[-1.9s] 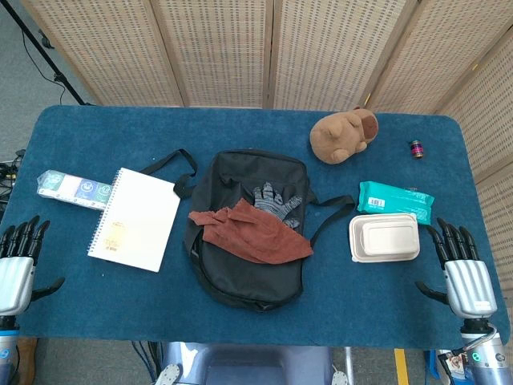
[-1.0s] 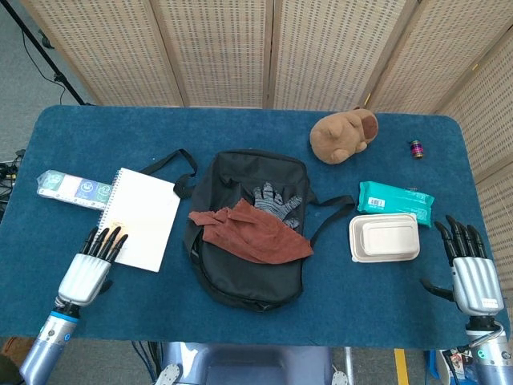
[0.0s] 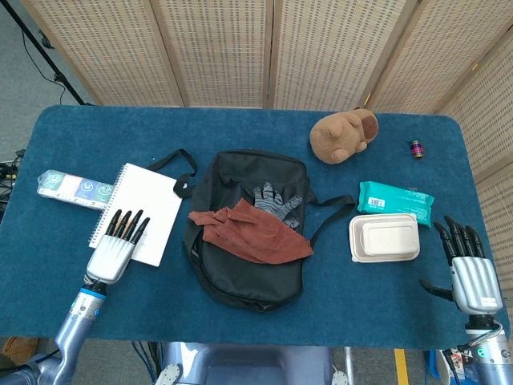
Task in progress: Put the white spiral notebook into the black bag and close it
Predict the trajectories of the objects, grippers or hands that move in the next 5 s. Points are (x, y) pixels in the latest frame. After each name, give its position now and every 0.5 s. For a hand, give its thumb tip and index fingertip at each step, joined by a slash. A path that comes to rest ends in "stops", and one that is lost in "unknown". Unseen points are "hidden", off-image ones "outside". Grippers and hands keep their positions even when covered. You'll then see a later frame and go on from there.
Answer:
white spiral notebook: (137, 215) (138, 209) (140, 199) (144, 190) (143, 186) (139, 187) (137, 187) (137, 187) (136, 187) (137, 188) (143, 193)
rust-red cloth: (251, 233) (251, 233) (251, 233) (251, 233) (251, 233) (251, 233) (251, 233) (251, 233) (251, 233) (250, 231) (244, 223)
left robot hand: (131, 257)/(149, 218) (131, 248)/(140, 225) (130, 227)/(138, 211) (128, 206)/(137, 190) (123, 195)/(127, 179) (116, 194)/(119, 178) (114, 194)/(117, 179) (113, 195)/(115, 179) (111, 195)/(113, 180) (110, 196)/(111, 182) (111, 205)/(114, 191)
right robot hand: (419, 280)/(434, 222) (410, 286)/(419, 228) (380, 295)/(374, 238) (329, 305)/(309, 259) (290, 314)/(264, 274) (270, 304)/(243, 267) (263, 304)/(238, 269) (260, 302)/(240, 271) (253, 297)/(246, 271) (253, 278)/(249, 258) (261, 245)/(256, 229)

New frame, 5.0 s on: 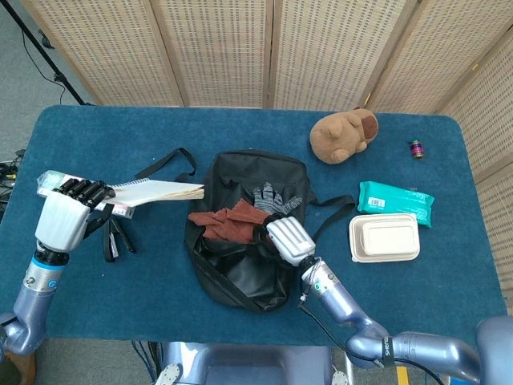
white spiral notebook: (143, 193) (147, 218) (163, 249) (200, 279) (212, 276) (224, 271) (233, 265) (237, 258) (241, 253) (245, 245) (247, 240)
black backpack: (248, 229) (248, 229) (248, 229) (248, 229) (248, 229) (250, 226) (252, 221) (255, 216) stops
rust-red cloth: (244, 223) (242, 219) (240, 217) (240, 217) (240, 217) (241, 215) (245, 212) (248, 209) stops
gray knit glove: (274, 205) (275, 205) (275, 205) (274, 205) (274, 205) (276, 201) (279, 196) (283, 193) stops
left robot hand: (111, 205)/(114, 191) (107, 231)/(109, 217) (115, 257)/(120, 243) (153, 288)/(160, 276) (176, 290)/(190, 281) (199, 291)/(214, 288) (216, 290)/(231, 289) (225, 283)/(238, 282) (232, 279)/(246, 278) (239, 270)/(253, 269) (241, 265)/(255, 264)
right robot hand: (261, 245)/(256, 229) (275, 231)/(270, 213) (273, 227)/(269, 209) (269, 228)/(265, 211) (268, 227)/(264, 210) (267, 230)/(263, 213) (266, 234)/(262, 217) (266, 238)/(261, 221) stops

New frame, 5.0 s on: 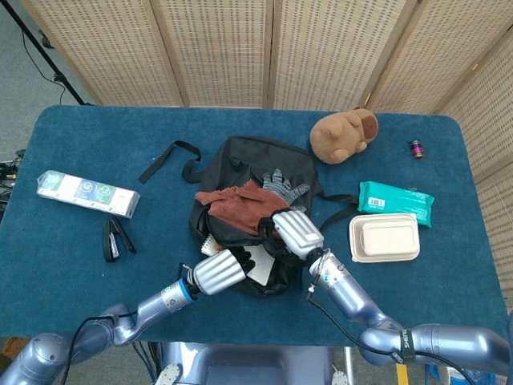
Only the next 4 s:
white spiral notebook: (247, 240) (249, 228) (250, 223) (250, 221) (250, 220) (250, 221) (250, 221) hidden hidden
rust-red cloth: (250, 209) (252, 207) (252, 206) (251, 204) (250, 204) (250, 208) (251, 211) (252, 218) (252, 219)
left robot hand: (241, 265)/(255, 264) (245, 255)/(259, 251) (249, 251)/(264, 246) (249, 250)/(263, 240) (246, 252)/(258, 236) (234, 263)/(248, 244) (197, 271)/(222, 247) (149, 252)/(168, 220) (99, 237)/(103, 188)
right robot hand: (266, 241)/(261, 223) (265, 245)/(260, 226) (265, 246)/(260, 228) (267, 245)/(262, 227) (270, 242)/(265, 225) (277, 238)/(273, 219) (282, 241)/(277, 220) (294, 274)/(260, 231) (297, 287)/(273, 229)

